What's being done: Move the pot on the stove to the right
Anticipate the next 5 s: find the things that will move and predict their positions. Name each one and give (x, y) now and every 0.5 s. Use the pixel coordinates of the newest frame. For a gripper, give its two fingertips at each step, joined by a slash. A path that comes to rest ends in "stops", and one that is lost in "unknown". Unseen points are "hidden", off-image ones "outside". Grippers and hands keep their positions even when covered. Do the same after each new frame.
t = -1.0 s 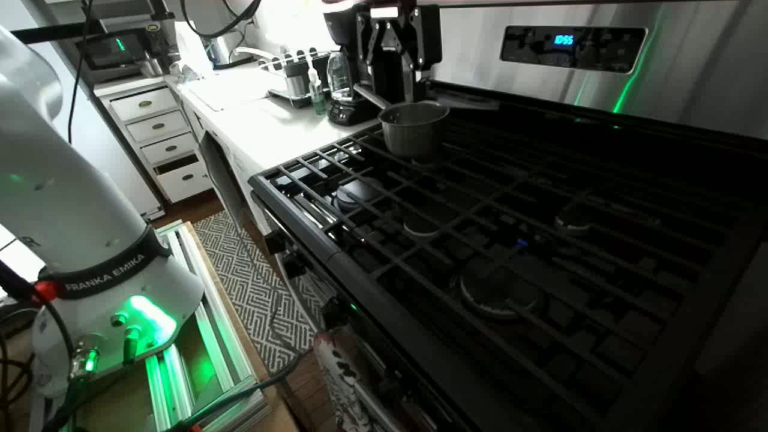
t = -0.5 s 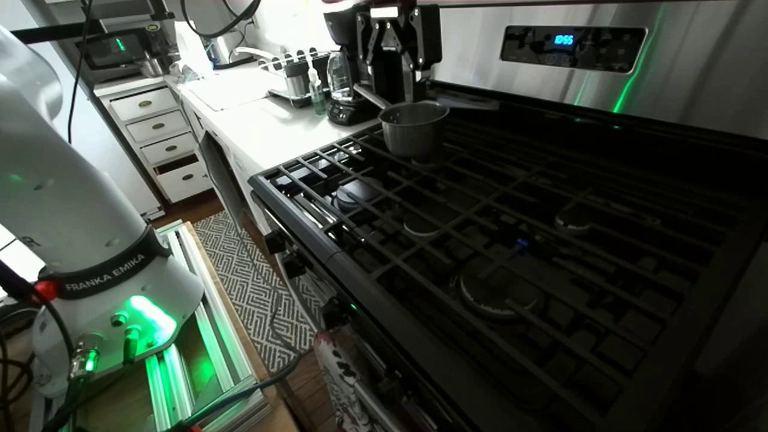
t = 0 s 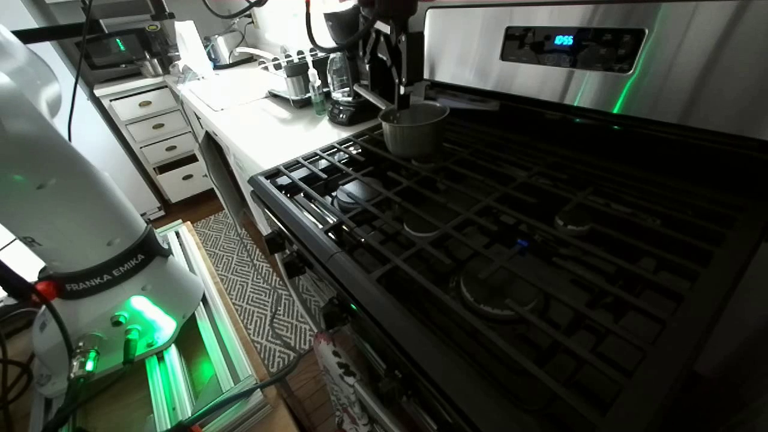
steel saucepan with long handle: (412, 127) (412, 127) (412, 127) (412, 127) (413, 126) (419, 125) (424, 124) (438, 126) (446, 130) (452, 136) (469, 140)
gripper: (403, 109)/(378, 91) (411, 117)/(395, 97) (433, 129)/(420, 109) (438, 141)/(427, 124) (437, 139)/(433, 132) (437, 137)/(436, 135) (438, 137)/(437, 135) (456, 139)/(454, 138) (474, 143)/(473, 141) (475, 149)/(474, 146) (484, 166)/(483, 164)

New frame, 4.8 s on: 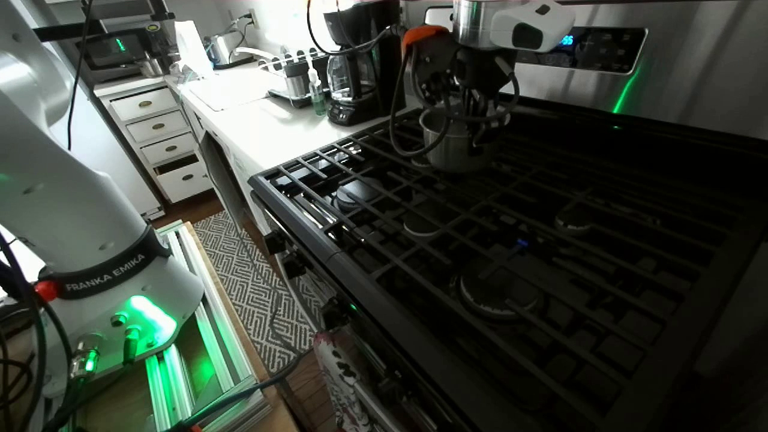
steel saucepan with long handle: (456, 139) (487, 142) (516, 150) (538, 164) (556, 174) (566, 175) (582, 176) stops
gripper: (475, 156)/(474, 154) (512, 167)/(510, 165) (553, 171)/(550, 168) (580, 190)/(576, 188) (595, 202)/(592, 199) (605, 205)/(601, 202) (620, 207)/(613, 201) (652, 202)/(616, 176) (667, 166)/(614, 127) (652, 150)/(601, 112) (620, 135)/(573, 98)

